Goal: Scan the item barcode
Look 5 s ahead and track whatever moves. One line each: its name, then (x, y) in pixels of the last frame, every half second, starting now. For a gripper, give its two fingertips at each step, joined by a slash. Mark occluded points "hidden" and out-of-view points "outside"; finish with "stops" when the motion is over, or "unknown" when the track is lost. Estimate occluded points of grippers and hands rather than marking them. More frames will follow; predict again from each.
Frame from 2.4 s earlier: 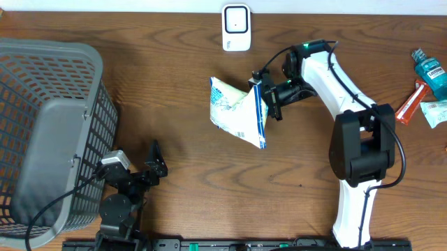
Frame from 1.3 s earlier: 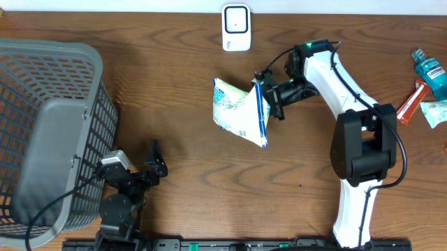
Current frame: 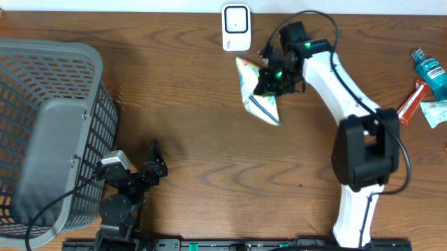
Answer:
yellow and white snack bag: (258, 91) (254, 75) (249, 59) (249, 44) (264, 34) (251, 19) (238, 17) (268, 40) (325, 74) (372, 104) (381, 115)
robot's right gripper: (257, 90)/(257, 90) (262, 62)/(262, 62) (262, 62)/(262, 62) (248, 49)/(248, 49) (261, 28)/(261, 28) (256, 1)/(256, 1) (236, 6)/(236, 6) outside (284, 22)/(284, 22) (399, 62)/(399, 62) (408, 44)/(441, 60)

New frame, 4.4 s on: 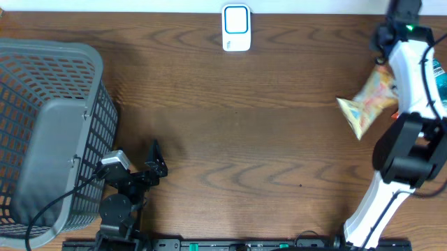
yellow and white snack bag: (370, 102) (379, 113) (386, 121) stops
robot's right gripper: (393, 43)/(393, 43) (403, 63)/(434, 78) outside outside outside outside outside (430, 224)/outside (437, 183)/(446, 210) (389, 135)/(399, 155) (356, 136)/(383, 151)

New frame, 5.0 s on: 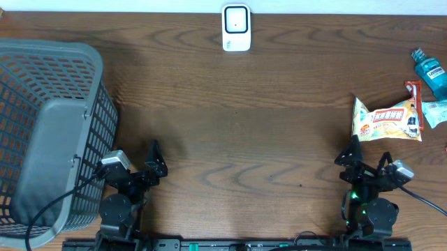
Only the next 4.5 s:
robot's left gripper: (128, 140)/(162, 137) (128, 140)/(162, 137) (128, 140)/(162, 137) (122, 141)/(155, 135) (117, 140)/(155, 136) stops
robot's right gripper: (356, 136)/(383, 151) (351, 137)/(382, 149) (351, 137)/(382, 149) (351, 137)/(382, 149) (351, 137)/(382, 149) (351, 137)/(382, 149) (344, 137)/(376, 147) (338, 137)/(370, 146) (329, 140)/(366, 143) (329, 141)/(366, 143)

